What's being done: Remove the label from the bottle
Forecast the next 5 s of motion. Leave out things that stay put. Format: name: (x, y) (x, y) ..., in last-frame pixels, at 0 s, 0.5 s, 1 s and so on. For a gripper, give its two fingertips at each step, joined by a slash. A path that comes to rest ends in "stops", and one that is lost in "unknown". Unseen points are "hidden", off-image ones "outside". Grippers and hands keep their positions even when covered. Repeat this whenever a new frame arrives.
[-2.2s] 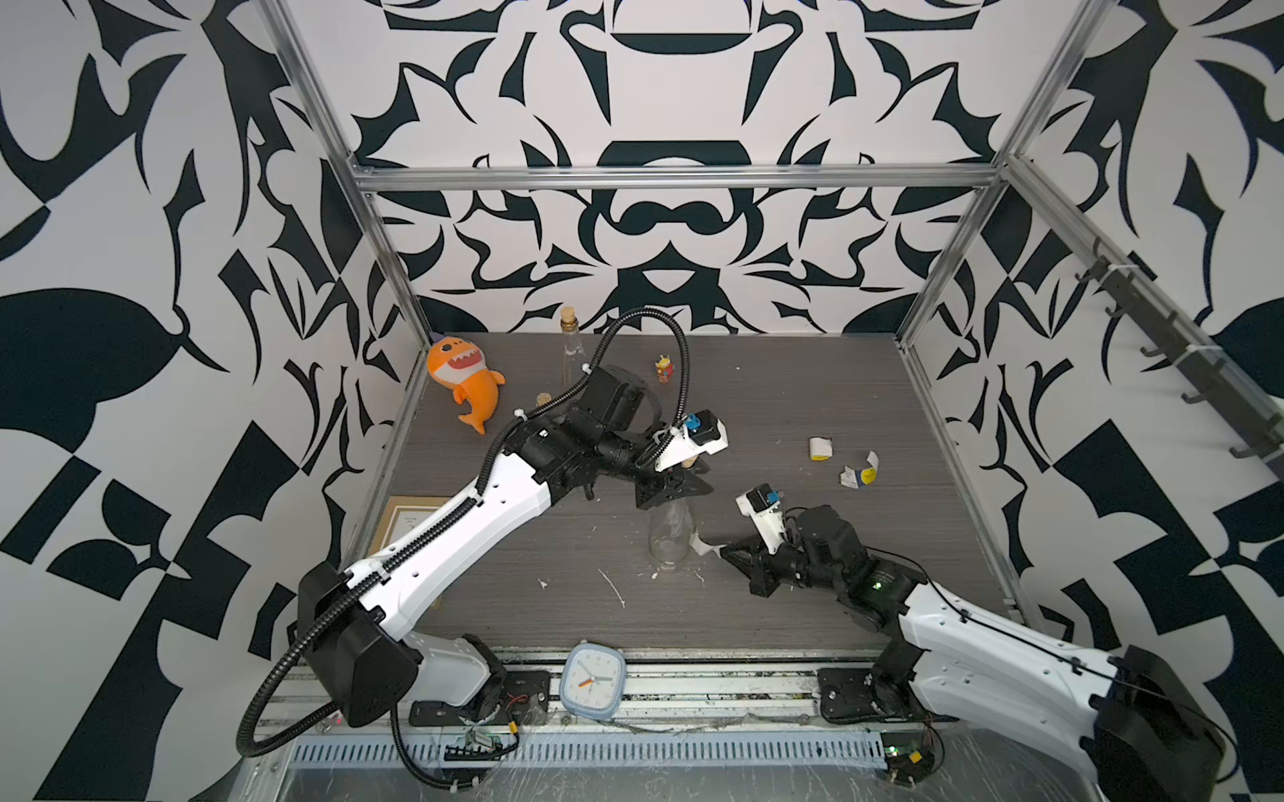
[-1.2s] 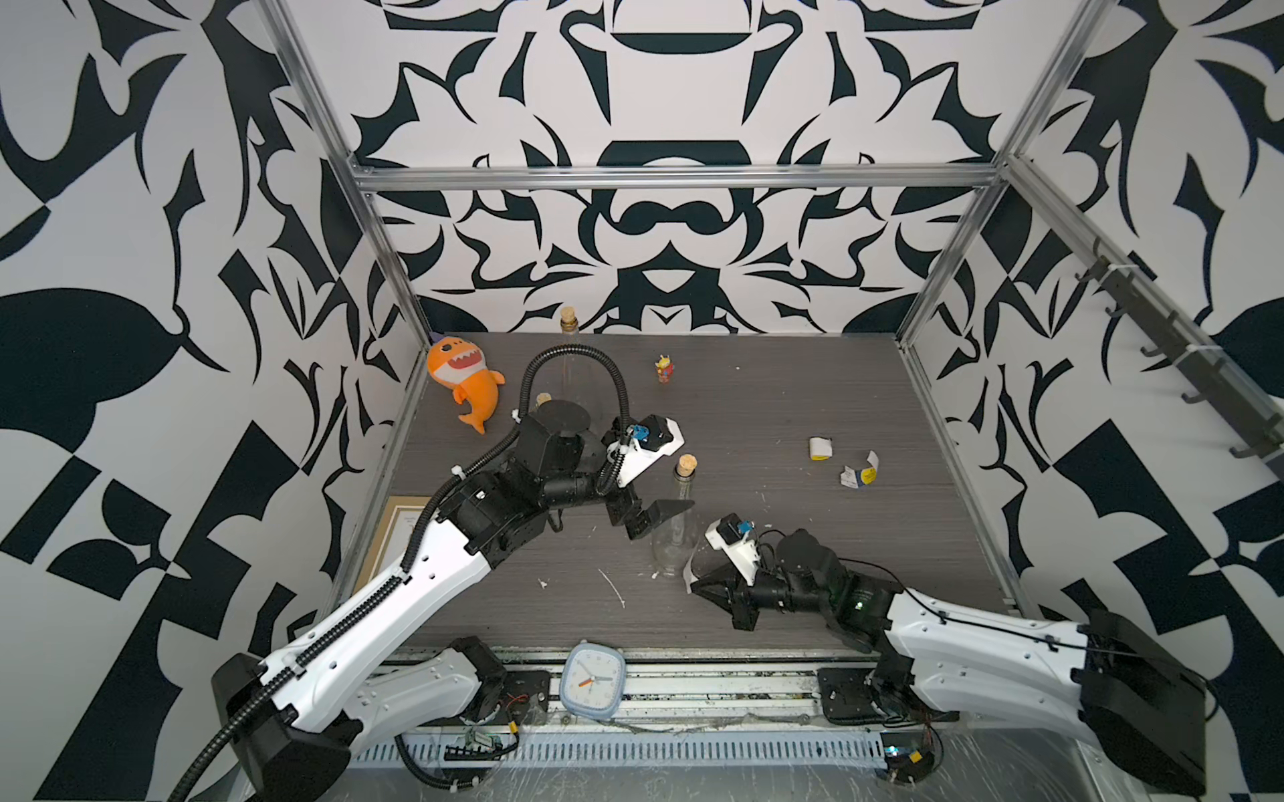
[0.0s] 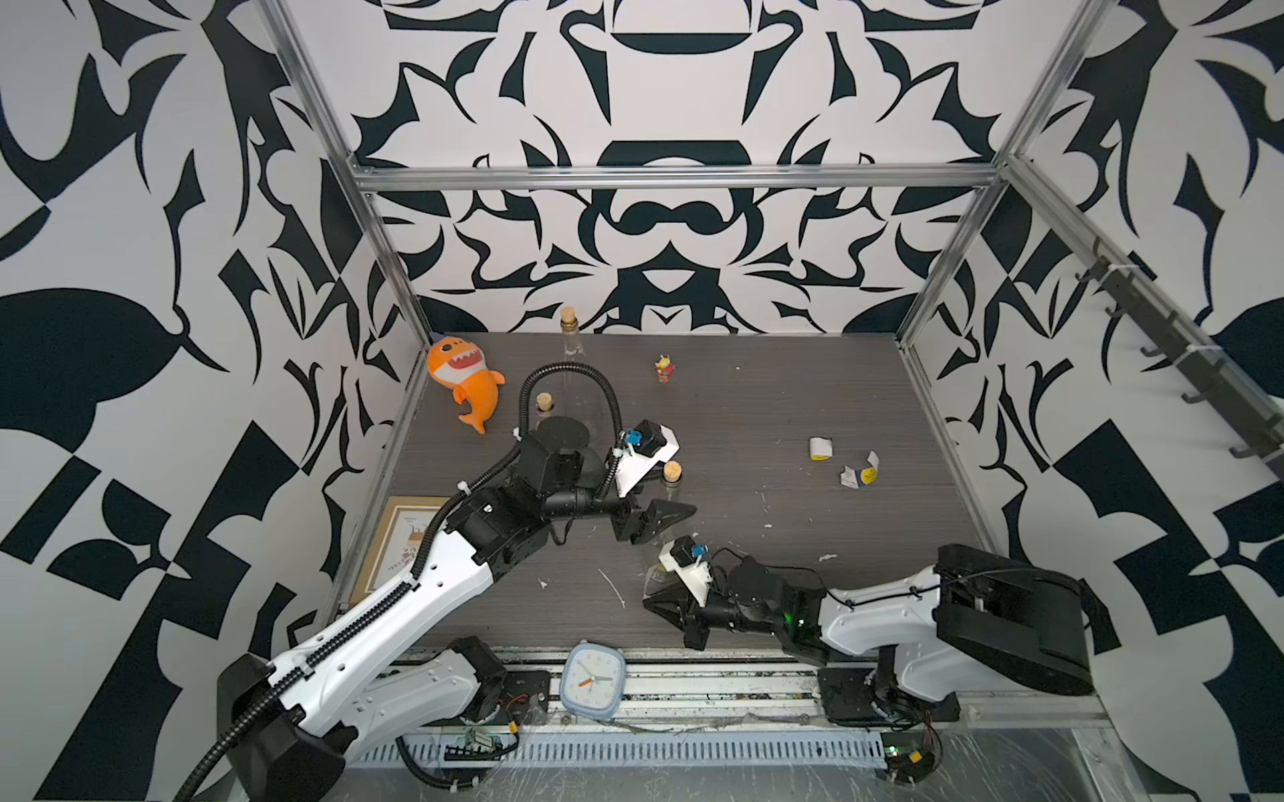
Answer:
clear corked glass bottle: (668, 527) (669, 527) (672, 525) (674, 523) (676, 517) (672, 509) (662, 497) (656, 483) (650, 470) (654, 459) (654, 457)
yellow and white label: (654, 577) (658, 577) (666, 575) (676, 571) (682, 567) (688, 561) (698, 560) (726, 561) (734, 558) (792, 499) (813, 497)
left gripper: (696, 511)/(680, 503) (695, 496)/(686, 490) (696, 493)/(686, 487) (690, 491)/(682, 485) (692, 483)/(684, 477) (690, 473)/(682, 467) (676, 467)/(668, 461) (662, 457)/(654, 451) (661, 446)/(653, 440) (670, 437)/(660, 431) (676, 435)/(658, 429)
right gripper: (644, 599)/(646, 606) (650, 599)/(652, 605) (666, 597)/(668, 604) (688, 591)/(688, 597) (692, 587)/(694, 593) (702, 583)/(704, 589) (709, 581)/(711, 587) (718, 577)/(720, 583) (726, 573)/(728, 579) (780, 509)/(784, 515) (806, 497)/(810, 503)

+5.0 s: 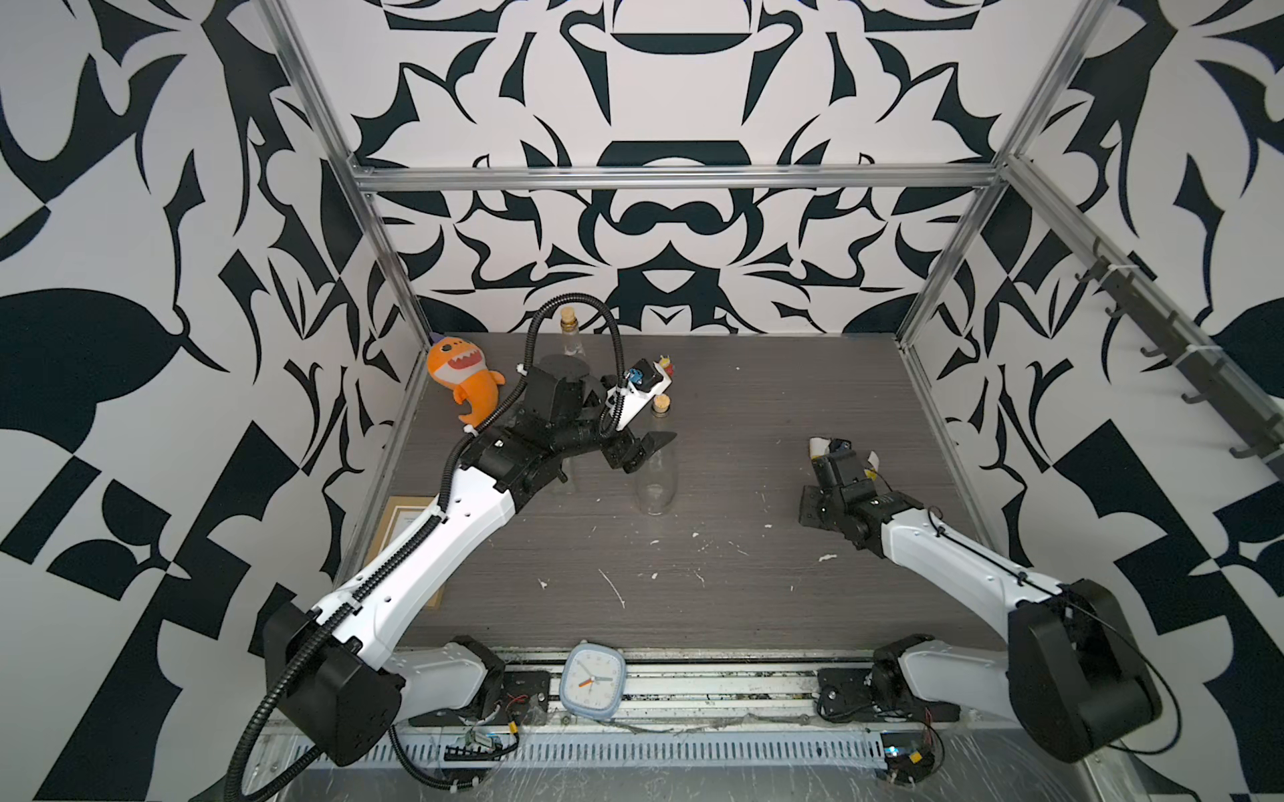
left gripper: (676, 435)/(658, 429) (668, 439)/(648, 439) (659, 446)/(638, 448) (628, 450)/(606, 458) (558, 449)/(538, 454) (524, 458)/(506, 453) (544, 472)/(530, 469) (554, 470)/(543, 469) (559, 462)/(549, 464) (556, 458)/(548, 460) (551, 454)/(541, 456)
right gripper: (806, 497)/(810, 503) (789, 491)/(800, 499) (775, 468)/(785, 483) (765, 445)/(775, 456) (774, 442)/(790, 444) (786, 448)/(802, 447) (785, 455)/(802, 453) (784, 463)/(802, 461) (791, 467)/(808, 465) (800, 469)/(819, 467) (804, 469)/(822, 467)

